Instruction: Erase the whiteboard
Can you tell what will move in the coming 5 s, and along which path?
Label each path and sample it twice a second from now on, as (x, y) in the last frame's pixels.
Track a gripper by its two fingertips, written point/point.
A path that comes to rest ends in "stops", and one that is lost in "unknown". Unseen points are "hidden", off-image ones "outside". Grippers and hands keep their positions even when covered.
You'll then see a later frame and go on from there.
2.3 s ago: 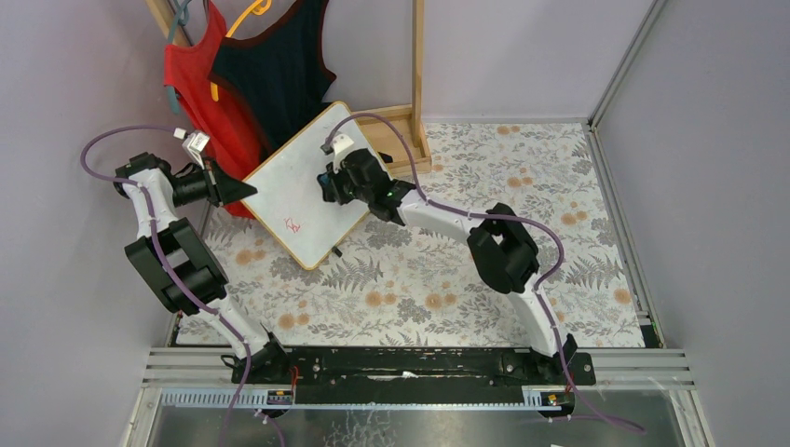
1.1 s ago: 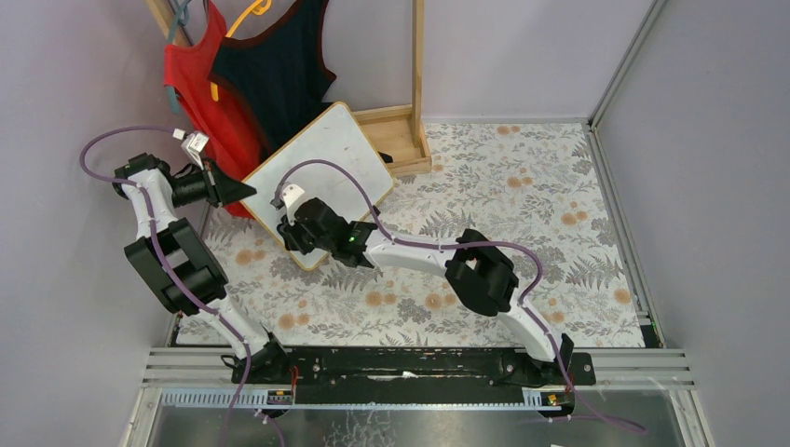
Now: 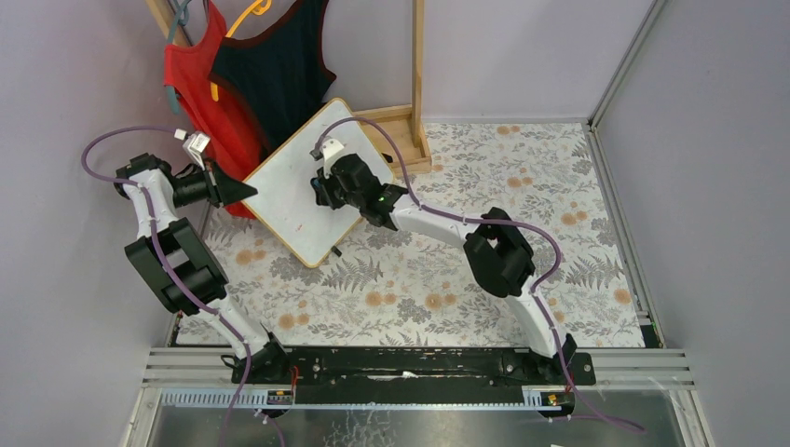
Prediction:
blue and black eraser: (320, 191) (294, 219) (298, 218) (313, 206) (311, 212) (300, 229) (296, 235) (299, 236) (317, 221) (307, 222) (288, 232)
robot's right gripper: (318, 191)/(318, 191) (281, 234)/(281, 234) (292, 220)/(292, 220) (316, 203)/(316, 203) (308, 211)/(309, 211) (297, 229)/(297, 229) (291, 240)/(291, 240) (292, 241)/(292, 241) (319, 220)/(319, 220) (303, 216)/(303, 215) (286, 233)/(286, 233)

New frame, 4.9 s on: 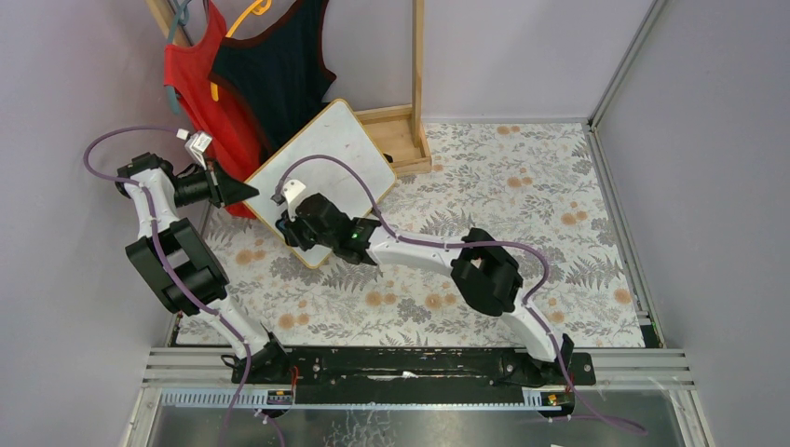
blue and black eraser: (288, 232) (288, 232) (302, 212) (351, 188) (412, 164) (480, 199) (490, 219) (486, 225) (485, 226) (491, 226) (491, 226)
robot's right gripper: (285, 232)/(286, 232) (286, 231)/(287, 231) (298, 213)/(299, 213) (340, 190)/(341, 190) (408, 163)/(408, 163) (486, 197)/(487, 197) (489, 214)/(490, 214) (481, 221)/(484, 222) (475, 221)/(487, 222) (481, 209)/(497, 210) (485, 205)/(501, 206)

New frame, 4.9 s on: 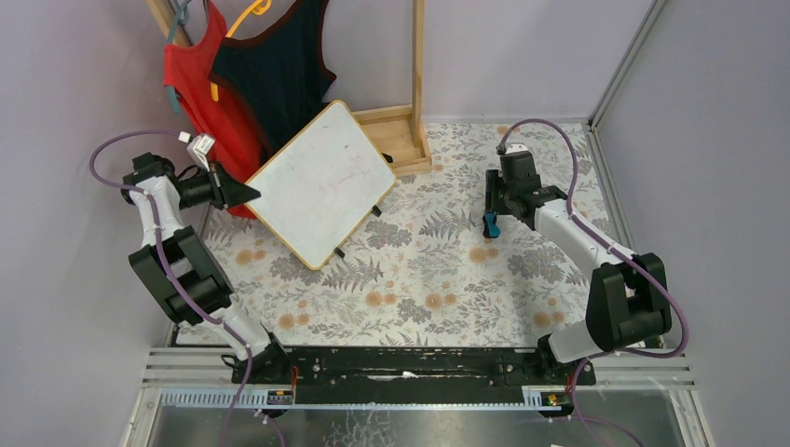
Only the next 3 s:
robot's left gripper: (259, 194)/(260, 194) (257, 194)/(260, 195) (255, 192)/(260, 194) (246, 188)/(256, 191) (201, 183)/(221, 183) (191, 217)/(217, 208) (200, 238)/(226, 224)
robot's right gripper: (485, 204)/(501, 205) (485, 205)/(501, 206) (484, 208)/(500, 209) (483, 209)/(499, 211) (485, 211)/(501, 212) (497, 211)/(514, 213) (501, 213)/(518, 217)

